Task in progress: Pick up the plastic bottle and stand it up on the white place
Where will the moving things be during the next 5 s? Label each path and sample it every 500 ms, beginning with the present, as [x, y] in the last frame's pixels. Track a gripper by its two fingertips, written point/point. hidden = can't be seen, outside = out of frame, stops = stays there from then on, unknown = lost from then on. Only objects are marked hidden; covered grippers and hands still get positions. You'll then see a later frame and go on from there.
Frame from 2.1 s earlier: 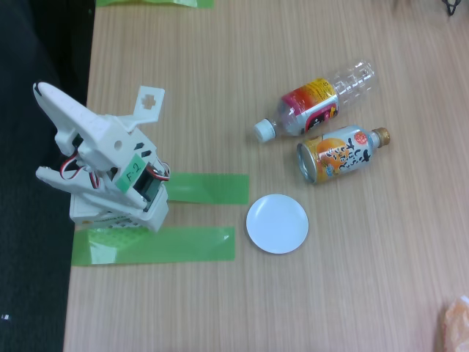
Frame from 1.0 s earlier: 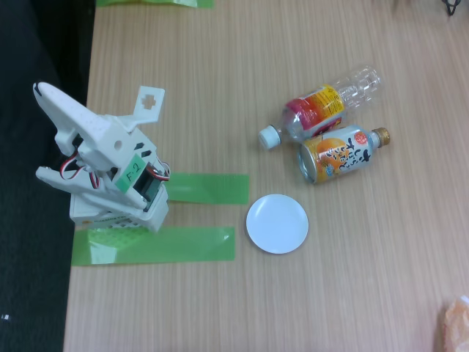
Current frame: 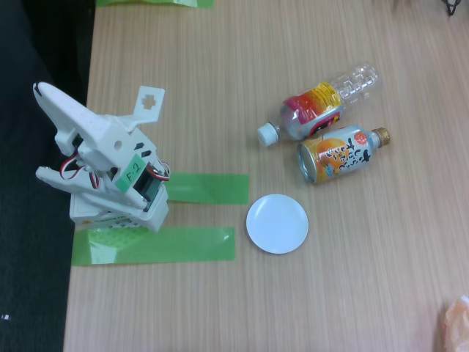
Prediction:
gripper: [36, 82]/[36, 82] [36, 82]/[36, 82] [53, 84]/[52, 84] [75, 63]/[74, 63] [112, 67]/[70, 15] [160, 52]/outside [306, 34]/outside [272, 108]/[264, 72] [237, 146]/[226, 118] stops

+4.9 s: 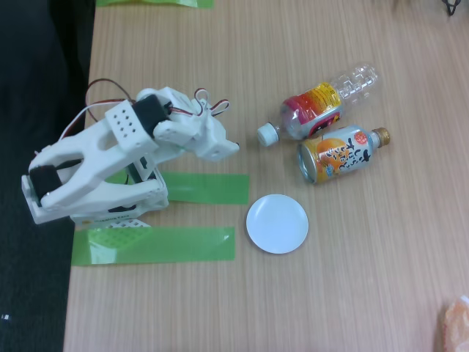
gripper: [238, 144]/[225, 118] [242, 141]/[229, 115] [243, 141]/[230, 114] [260, 111]/[246, 84] [256, 79]/[258, 42] [250, 75]/[274, 50] [253, 80]/[281, 65] [252, 53]/[281, 50] [251, 57]/[280, 54] [260, 38]/[290, 41] [263, 60]/[290, 64]

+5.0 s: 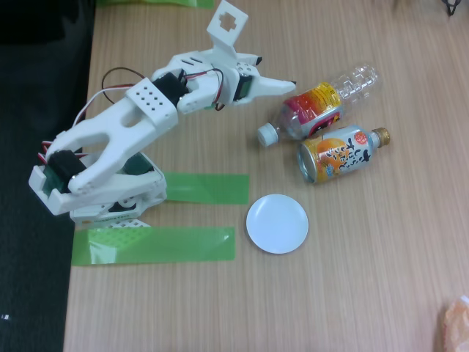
gripper: [263, 60]/[290, 64] [259, 91]/[286, 95] [235, 142]/[265, 144] [246, 132]/[276, 130] [245, 110]/[275, 109] [235, 90]/[270, 91] [236, 70]/[279, 70] [255, 98]/[296, 105] [251, 117]/[290, 126] [251, 119]/[289, 128] [250, 132]/[288, 145]

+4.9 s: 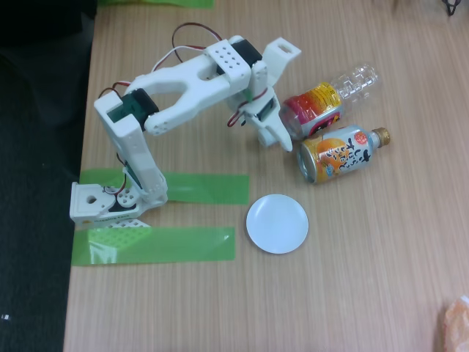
gripper: [245, 125]/[284, 136] [260, 155]/[295, 175] [268, 142]/[305, 159] [258, 145]/[295, 162] [261, 152]/[297, 172] [265, 118]/[304, 130] [254, 106]/[294, 117] [260, 102]/[298, 115] [256, 135]/[291, 153] [256, 135]/[291, 153] [253, 128]/[289, 143]

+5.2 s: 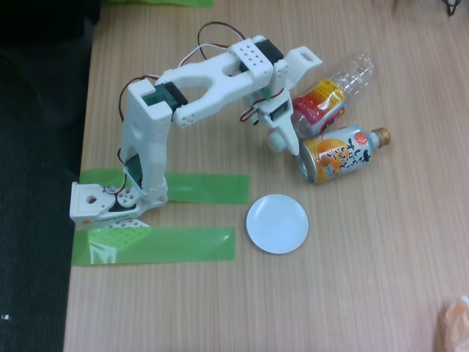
clear plastic bottle with red and yellow label: [326, 100] [326, 100] [326, 100] [326, 100] [324, 100] [323, 101] [324, 94] [328, 76] [334, 72] [335, 116] [282, 106]
gripper: [256, 125]/[292, 140] [259, 123]/[295, 138] [264, 124]/[299, 139] [264, 135]/[298, 152] [264, 137]/[276, 143] [264, 137]/[273, 142] [257, 137]/[266, 142] [263, 114]/[273, 119] [257, 116]/[267, 121] [263, 182]/[274, 189] [243, 191]/[255, 188]

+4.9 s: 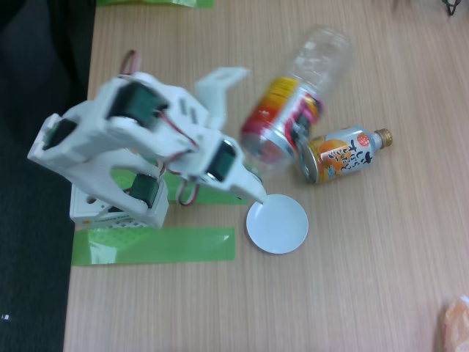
clear plastic bottle with red and yellow label: [292, 105] [257, 116] [270, 151] [280, 183] [273, 196] [259, 197] [260, 187] [272, 185] [273, 191] [274, 198] [277, 198]
gripper: [248, 195]/[260, 195] [250, 178]/[256, 165] [255, 168]/[256, 149] [267, 170]/[269, 152] [276, 159]/[277, 142] [274, 167]/[276, 152] [276, 150]/[276, 135] [283, 148]/[283, 133] [288, 162]/[288, 147] [288, 167]/[289, 152] [291, 171]/[292, 147]

